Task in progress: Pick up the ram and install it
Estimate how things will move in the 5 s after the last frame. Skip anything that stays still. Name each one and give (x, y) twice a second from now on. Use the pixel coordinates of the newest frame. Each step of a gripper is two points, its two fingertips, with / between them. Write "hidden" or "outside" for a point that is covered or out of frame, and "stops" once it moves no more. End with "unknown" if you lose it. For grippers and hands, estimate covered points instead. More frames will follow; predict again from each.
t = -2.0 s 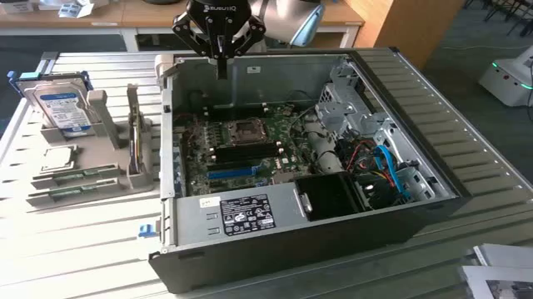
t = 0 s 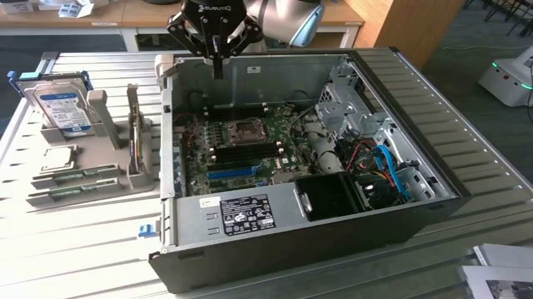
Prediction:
black two-finger gripper: (216, 78)/(221, 78) (211, 78)/(216, 78) (207, 78)/(212, 78) (202, 79)/(207, 79) (196, 79)/(201, 79) (191, 79)/(196, 79) (184, 79)/(189, 79) (178, 80)/(183, 80) (170, 80)/(175, 80) (163, 81)/(168, 81) (155, 81)/(160, 81)

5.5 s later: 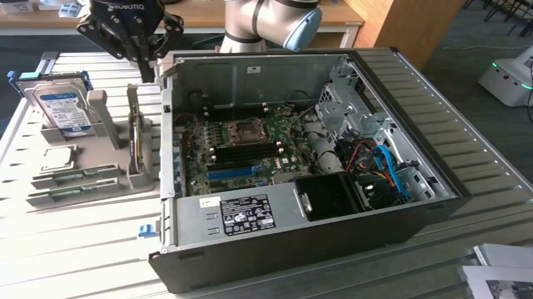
black two-finger gripper: (147, 81)/(152, 81) (139, 82)/(144, 81) (130, 82)/(135, 82) (122, 82)/(127, 82) (113, 83)/(118, 83) (105, 84)/(110, 83) (97, 84)/(102, 83) (88, 85)/(93, 84) (79, 85)/(84, 84) (69, 86)/(74, 85) (60, 86)/(65, 85)

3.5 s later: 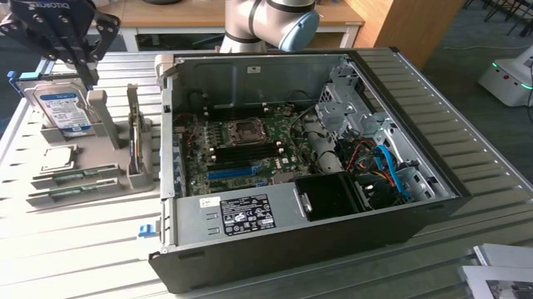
black two-finger gripper: (88, 85)/(93, 84) (79, 85)/(84, 84) (69, 86)/(74, 85) (60, 86)/(65, 85) (50, 86)/(55, 86) (41, 87)/(46, 86) (33, 87)/(38, 86) (27, 87)/(32, 87) stops

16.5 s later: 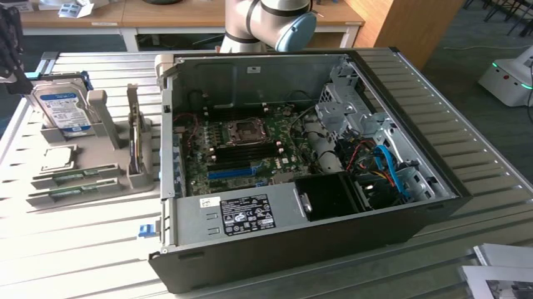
black two-finger gripper: (22, 93)/(23, 90) (22, 94)/(23, 90) (23, 97)/(25, 94) (26, 102)/(28, 99) (28, 107)/(30, 104) (30, 113)/(32, 110) (31, 119)/(33, 115) (30, 124)/(32, 121) (29, 130)/(31, 126) (28, 136)/(30, 132) (28, 141)/(29, 137)

